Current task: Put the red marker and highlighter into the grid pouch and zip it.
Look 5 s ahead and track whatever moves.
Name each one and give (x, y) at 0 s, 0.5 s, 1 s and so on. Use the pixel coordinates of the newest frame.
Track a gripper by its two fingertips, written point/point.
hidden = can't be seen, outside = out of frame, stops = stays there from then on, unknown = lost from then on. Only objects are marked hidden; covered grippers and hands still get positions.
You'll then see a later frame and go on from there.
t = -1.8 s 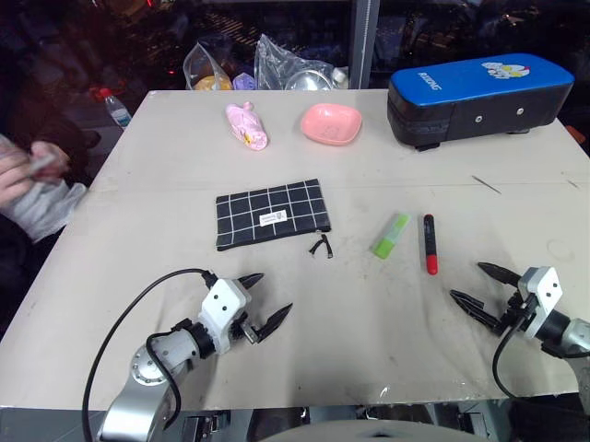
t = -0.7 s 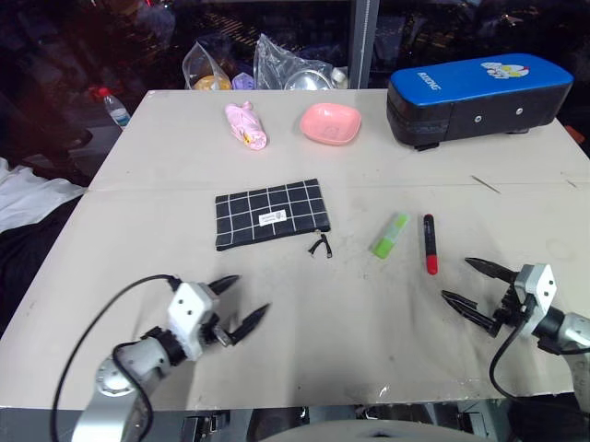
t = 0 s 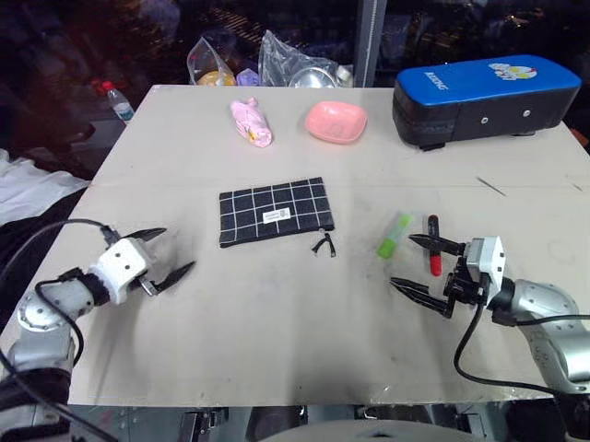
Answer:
black grid pouch: (276, 212) (280, 209) (285, 206) (308, 198) (332, 186) (334, 189) (335, 191) (336, 192) (337, 192) (338, 191) (344, 192)
left gripper: (167, 228)/(195, 262) (209, 229)/(224, 248) (251, 229)/(254, 234) (273, 215)/(276, 219) (297, 197)/(301, 200) (303, 204)/(308, 207) (302, 204)/(313, 214) (287, 207)/(302, 227) (288, 201)/(304, 221) (302, 198)/(312, 207) (311, 200)/(318, 208)
right gripper: (390, 279)/(408, 237) (390, 273)/(411, 233) (391, 267)/(413, 229) (378, 245)/(406, 221) (364, 216)/(398, 210) (367, 206)/(389, 201) (371, 197)/(382, 193) (374, 194)/(380, 192) (374, 194)/(380, 192) (366, 195)/(373, 193) (351, 200)/(357, 197)

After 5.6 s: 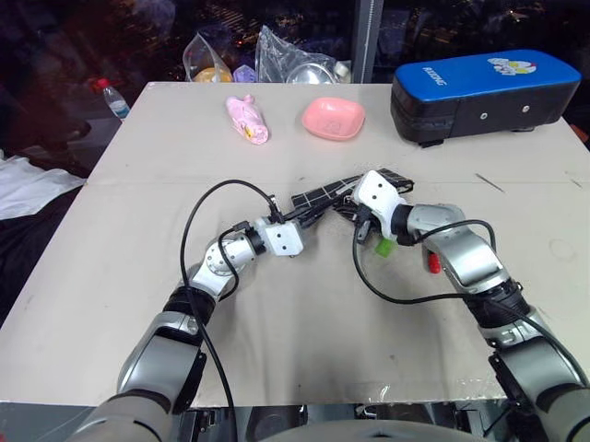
black grid pouch: (352, 192) (354, 199) (353, 190) (351, 185) (351, 184) (354, 186) (359, 188) (354, 186) (346, 180) stops
red and black marker: (433, 243) (433, 243) (433, 243) (435, 243) (463, 187) (413, 187) (381, 194) hidden hidden hidden hidden
green highlighter: (394, 234) (394, 234) (394, 234) (394, 234) (394, 234) (396, 234) (396, 234) (396, 234) (396, 234) (394, 224) (399, 197)
left gripper: (321, 203)/(326, 208) (320, 206)/(326, 210) (321, 199)/(325, 203) (319, 196)/(324, 199) (320, 194)/(325, 197) (325, 194)/(330, 198) (340, 204)/(344, 208) (326, 194)/(331, 198) (314, 189)/(319, 192) stops
right gripper: (333, 205)/(338, 202) (312, 223)/(316, 219) (372, 213)/(396, 191) (411, 244)/(439, 240) (460, 202)/(474, 195) (422, 192)/(425, 183) (383, 200)/(385, 189) (375, 193)/(385, 142) (379, 232)/(413, 235) (386, 231)/(403, 230) (401, 207)/(411, 197)

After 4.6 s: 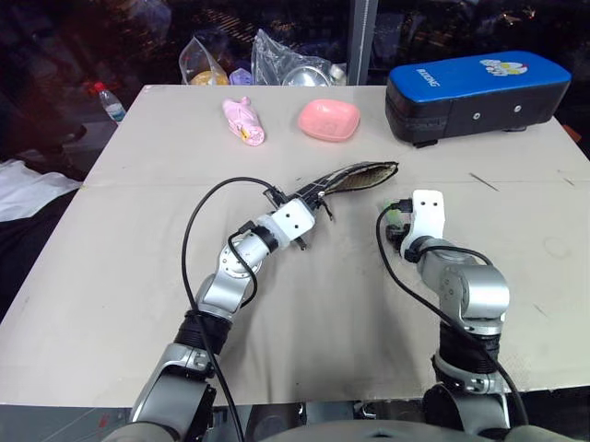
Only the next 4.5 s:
black grid pouch: (346, 181) (346, 181) (351, 183) (357, 190) (360, 187) (376, 195) (376, 197) (375, 195) (372, 191) (360, 198)
green highlighter: (394, 222) (401, 190) (389, 185) (368, 197) (365, 185) (378, 192) hidden hidden hidden hidden
left gripper: (314, 189)/(319, 192) (320, 190)/(324, 193) (325, 193)/(330, 197) (338, 199)/(343, 203) (327, 193)/(332, 197) (339, 202)/(344, 206) (340, 202)/(344, 207) (339, 203)/(344, 208) (336, 206)/(345, 214) (309, 197)/(333, 217)
right gripper: (387, 231)/(401, 229) (404, 201)/(413, 189) (395, 192)/(399, 174) (354, 205)/(366, 174) (391, 198)/(415, 158) (345, 239)/(372, 219) (335, 226)/(354, 212) (364, 208)/(367, 202) (434, 192)/(446, 185) (443, 211)/(485, 198)

